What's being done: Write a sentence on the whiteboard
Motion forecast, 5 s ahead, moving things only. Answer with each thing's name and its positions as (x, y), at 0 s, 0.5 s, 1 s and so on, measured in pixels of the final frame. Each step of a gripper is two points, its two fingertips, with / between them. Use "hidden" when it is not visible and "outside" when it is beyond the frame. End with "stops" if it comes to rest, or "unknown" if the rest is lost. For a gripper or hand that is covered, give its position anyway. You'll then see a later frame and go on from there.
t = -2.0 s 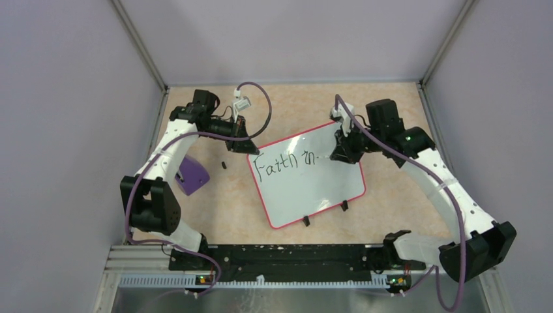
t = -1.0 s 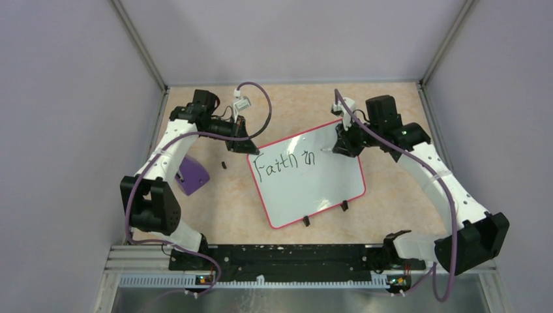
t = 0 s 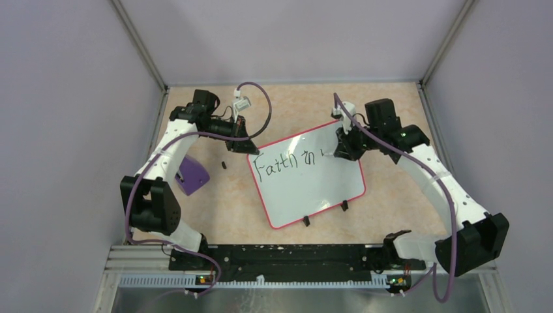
white marker pen: (336, 156) (336, 152) (338, 152) (340, 155) (341, 155) (342, 152) (346, 149) (344, 148) (342, 153) (344, 155) (348, 150)
robot's right gripper: (336, 152)/(336, 152) (336, 148)/(336, 148) (338, 148)/(338, 147) (340, 153)/(340, 153) (340, 151)/(341, 150) (342, 150)/(342, 149) (345, 146)/(346, 146) (342, 145)/(342, 145) (341, 150)/(341, 149) (343, 152)/(343, 151) (347, 148)/(348, 148)

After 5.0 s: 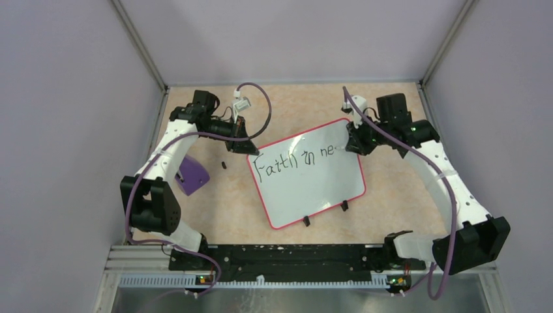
white marker pen: (348, 150) (348, 147) (348, 148) (349, 151) (350, 146) (352, 152) (353, 144) (348, 146) (319, 175) (306, 190) (303, 193)
robot's right gripper: (348, 147)/(348, 147) (347, 145)/(347, 145) (348, 147)/(348, 146) (349, 149)/(349, 149) (349, 143)/(350, 142) (351, 150)/(352, 149) (352, 141)/(352, 141) (348, 143)/(348, 143) (320, 171)/(320, 171) (304, 191)/(304, 191) (302, 191)/(302, 191)

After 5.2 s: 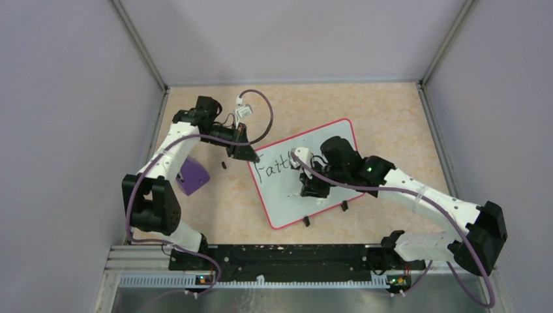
white marker pen: (303, 195) (303, 195) (302, 195) (295, 201) (294, 198) (292, 195) (291, 199) (291, 203) (291, 206) (292, 204) (295, 200)
robot's right gripper: (301, 192)/(301, 192) (302, 194)/(302, 193) (301, 194)/(301, 194) (293, 199)/(294, 199) (294, 195)/(295, 194) (289, 194)/(290, 193) (289, 197)/(290, 196) (298, 201)/(298, 200) (293, 207)/(293, 206) (294, 200)/(294, 200) (298, 196)/(298, 195)

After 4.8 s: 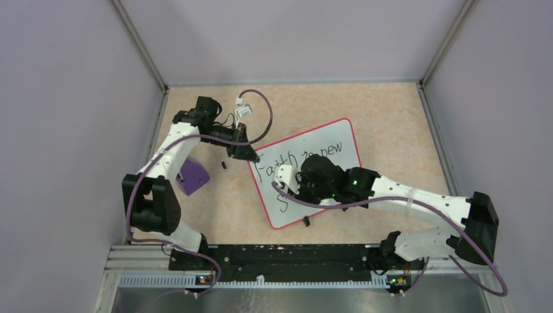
white marker pen: (295, 202) (297, 198) (304, 191) (301, 191) (300, 201) (301, 203) (307, 201) (313, 195) (313, 191) (310, 191) (308, 195)
robot's right gripper: (297, 196)/(297, 195) (303, 192)/(303, 191) (305, 191)/(305, 190) (299, 188)/(299, 188) (301, 199)/(301, 198) (302, 201)/(302, 200) (309, 200)/(309, 199) (314, 193)/(314, 192) (313, 190)/(313, 189) (309, 189)/(309, 189) (307, 193)/(307, 192)

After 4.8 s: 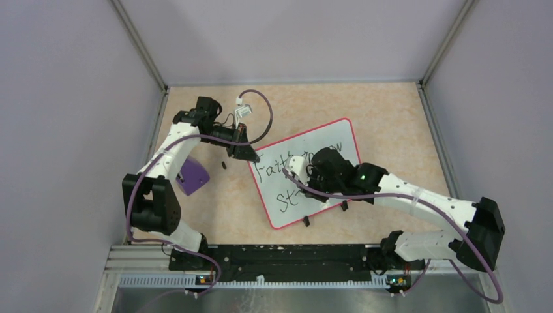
white marker pen: (308, 194) (309, 197) (312, 194) (313, 190) (315, 193) (317, 193) (317, 190) (316, 189) (319, 196) (319, 193) (321, 187)
robot's right gripper: (307, 192)/(307, 192) (310, 197)/(310, 197) (313, 193)/(313, 192) (313, 189)/(313, 188) (314, 194)/(314, 193) (318, 194)/(318, 194) (317, 189)/(317, 188) (317, 187)/(317, 186) (320, 196)/(320, 195) (320, 194)/(320, 194) (320, 187)/(321, 187)

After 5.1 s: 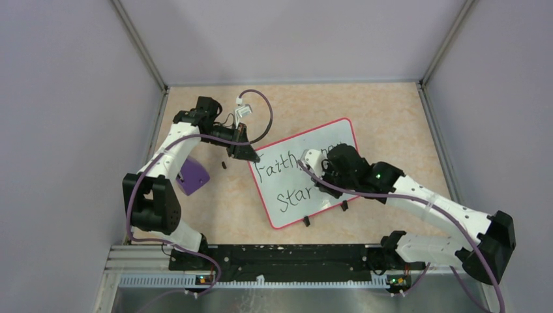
white marker pen: (321, 185) (325, 187) (325, 185) (326, 183) (327, 181) (324, 182) (327, 190) (329, 190) (334, 187) (337, 182) (336, 181)
robot's right gripper: (321, 186)/(321, 186) (324, 187)/(324, 186) (324, 185)/(324, 185) (330, 183)/(330, 183) (326, 181)/(326, 180) (324, 181)/(325, 181) (329, 191)/(329, 191) (332, 189)/(333, 188) (335, 188)/(335, 187) (341, 183)/(341, 182) (338, 180)/(338, 179)

